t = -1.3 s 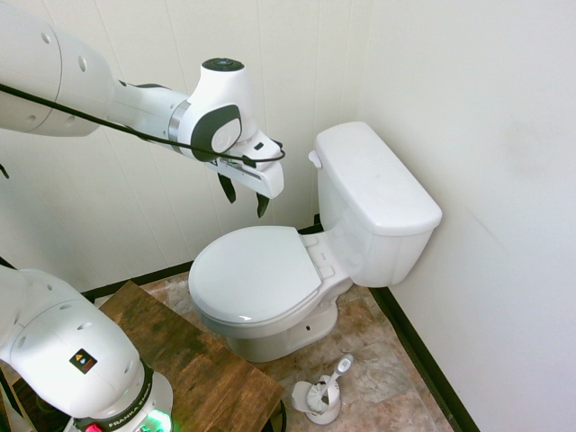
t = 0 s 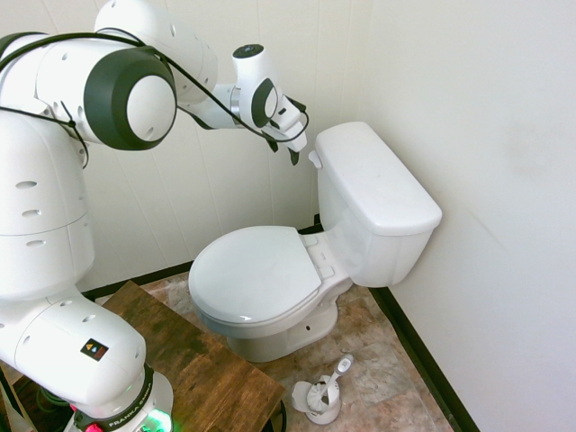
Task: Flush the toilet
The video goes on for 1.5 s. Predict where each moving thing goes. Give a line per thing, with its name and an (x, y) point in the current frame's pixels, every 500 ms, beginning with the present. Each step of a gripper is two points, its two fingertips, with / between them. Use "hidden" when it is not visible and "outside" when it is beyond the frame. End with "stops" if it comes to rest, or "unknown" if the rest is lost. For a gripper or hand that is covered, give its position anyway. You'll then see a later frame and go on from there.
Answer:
robot gripper: (275, 152)/(294, 165) (292, 146)/(306, 157) (302, 148)/(309, 154) (307, 151)/(311, 153)

